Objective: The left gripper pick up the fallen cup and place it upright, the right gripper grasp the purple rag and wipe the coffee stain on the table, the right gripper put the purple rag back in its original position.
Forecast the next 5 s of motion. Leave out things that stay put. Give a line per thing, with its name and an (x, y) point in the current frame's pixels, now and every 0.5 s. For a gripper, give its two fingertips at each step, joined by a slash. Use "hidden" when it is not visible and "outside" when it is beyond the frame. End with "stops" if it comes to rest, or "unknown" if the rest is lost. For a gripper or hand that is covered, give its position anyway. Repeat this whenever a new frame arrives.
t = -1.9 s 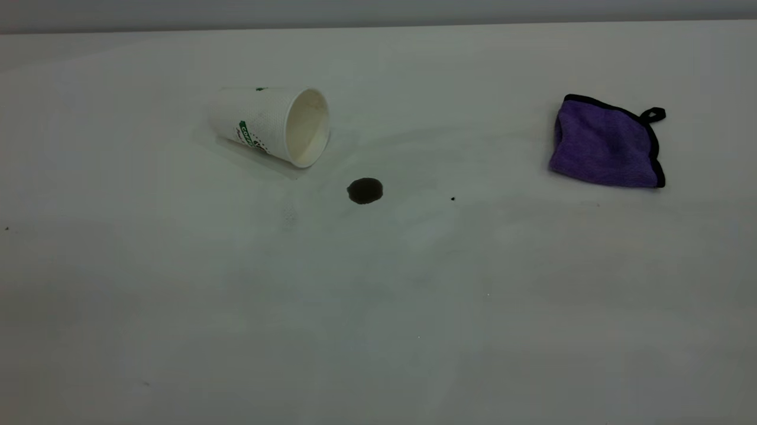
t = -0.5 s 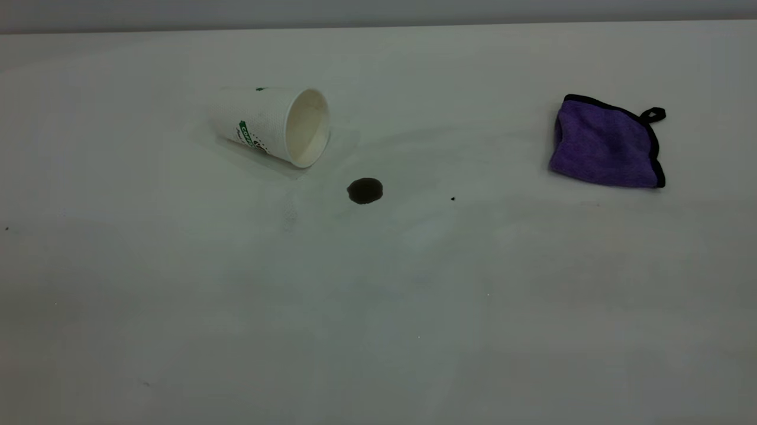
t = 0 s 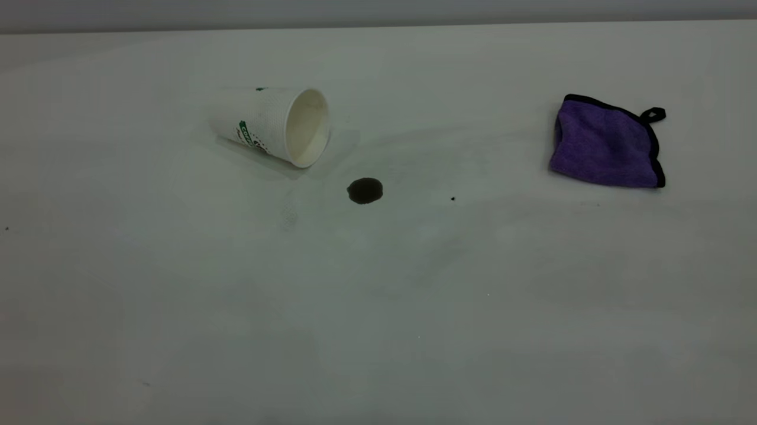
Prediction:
white paper coffee cup: (273, 125) (273, 125) (273, 125) (273, 125) (274, 110) (275, 78) (276, 74) (277, 80) (278, 86) stops
robot's left gripper: outside outside (158, 4)/(232, 40) (263, 70)/(310, 109) (272, 67)/(306, 109) (255, 62)/(257, 64) outside (242, 54)/(243, 54) (244, 74)/(255, 76) outside outside

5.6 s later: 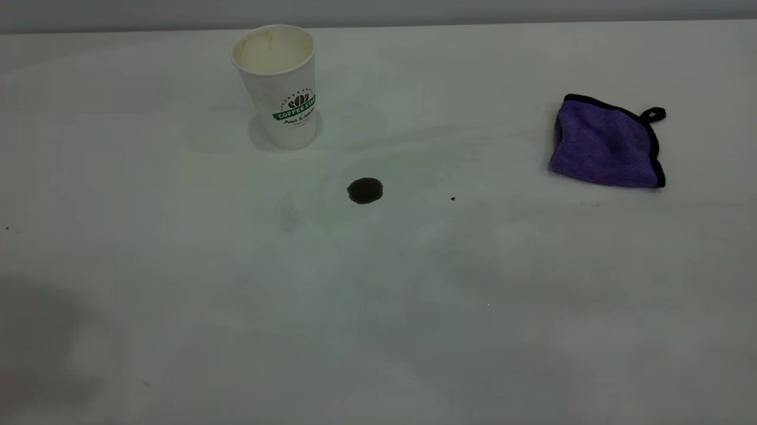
purple rag with black trim: (607, 143) (607, 143) (607, 143) (607, 143) (607, 143) (607, 143) (607, 143) (607, 143) (607, 143) (607, 143) (565, 153)
robot's right gripper: outside outside outside outside outside outside outside (719, 13)/outside (625, 118)/(687, 103) (587, 141)/(634, 124) (598, 145)/(606, 142)

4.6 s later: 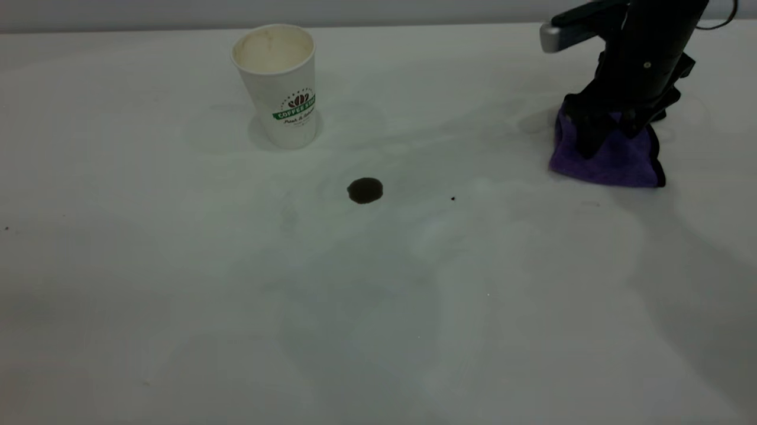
purple rag with black trim: (607, 143) (548, 157) (444, 200) (358, 221) (409, 185) (522, 145) (582, 150) (626, 153) stops
robot's right gripper: (590, 143)/(631, 124) (590, 146)/(593, 145) (432, 197)/(435, 195) (333, 223)/(337, 222) (399, 165)/(403, 164) (548, 139)/(552, 139) (667, 80)/(719, 81) outside outside outside outside

